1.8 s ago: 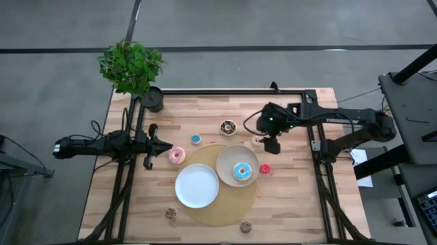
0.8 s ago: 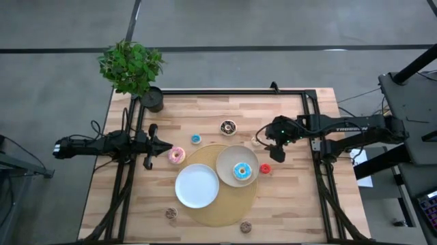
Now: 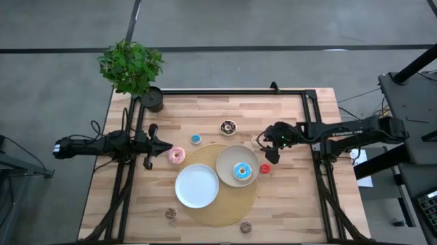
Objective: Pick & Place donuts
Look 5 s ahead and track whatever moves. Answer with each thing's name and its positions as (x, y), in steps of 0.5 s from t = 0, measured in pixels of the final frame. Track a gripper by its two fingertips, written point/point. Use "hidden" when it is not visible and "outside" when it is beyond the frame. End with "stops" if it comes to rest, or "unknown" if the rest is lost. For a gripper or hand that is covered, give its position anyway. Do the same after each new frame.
robot's right gripper: (260, 150)/(263, 141) (261, 149)/(264, 141) (261, 151)/(265, 139) (263, 150)/(266, 138) (263, 148)/(267, 137) (261, 150)/(265, 139) (265, 159)/(267, 146) (270, 167)/(269, 154) (273, 173)/(271, 159) stops

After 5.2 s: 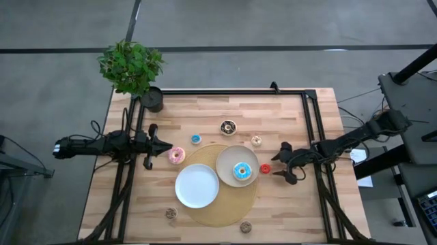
robot's right gripper: (272, 173)/(271, 161) (271, 175)/(269, 162) (269, 176)/(267, 162) (268, 176)/(265, 163) (268, 176)/(265, 163) (268, 175)/(265, 161) (269, 176)/(266, 162) (268, 177)/(263, 164) stops

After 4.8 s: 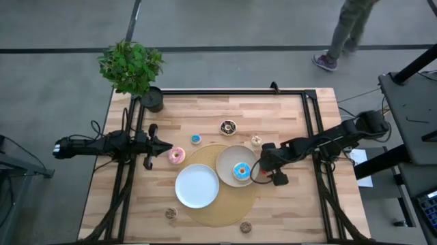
small red donut: (265, 168) (265, 168) (265, 168) (266, 169) (266, 169) (266, 169) (266, 168) (265, 165) (258, 161) (244, 162) (231, 166)
robot's right gripper: (267, 177)/(262, 164) (267, 176)/(263, 163) (267, 176)/(263, 163) (266, 175)/(262, 162) (266, 174)/(263, 164) (266, 174)/(263, 164) (265, 173)/(263, 164) (267, 171)/(265, 162) (260, 166)/(257, 157) (244, 166)/(240, 157) (227, 167)/(223, 158)

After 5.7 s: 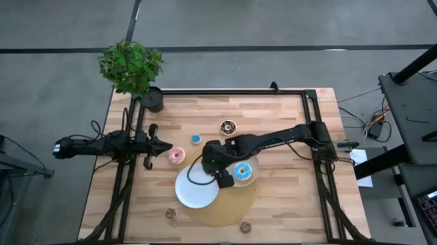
small red donut: (213, 171) (211, 176) (210, 180) stops
robot's right gripper: (212, 175)/(209, 165) (207, 184)/(204, 175) (211, 185)/(207, 176) (211, 186)/(207, 177) (211, 187)/(207, 177) (212, 186)/(208, 177) (212, 186)/(208, 177) (212, 186)/(208, 177) (214, 187)/(209, 176) (212, 185)/(207, 173) (214, 178)/(209, 165)

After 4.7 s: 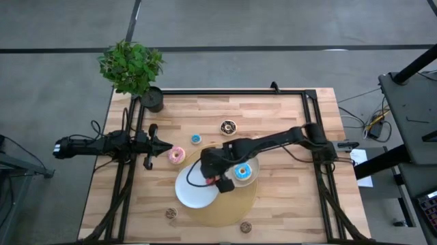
robot's right gripper: (212, 184)/(206, 172) (217, 174)/(213, 162) (225, 166)/(223, 154) (243, 156)/(242, 144) (253, 149)/(252, 137) (256, 143)/(255, 132) (258, 145)/(256, 134) (258, 146)/(255, 135) stops

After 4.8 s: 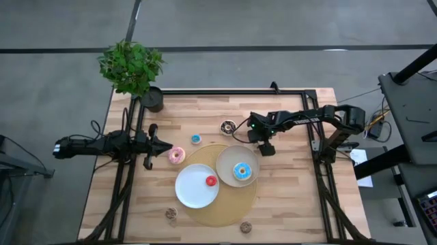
robot's right gripper: (257, 148)/(254, 137) (257, 146)/(254, 138) (256, 145)/(254, 138) (248, 139)/(246, 131) (236, 142)/(234, 134) (225, 156)/(222, 147) (213, 163)/(209, 154) (203, 169)/(199, 160) (201, 174)/(198, 165) (204, 176)/(201, 168) (203, 177)/(199, 169)

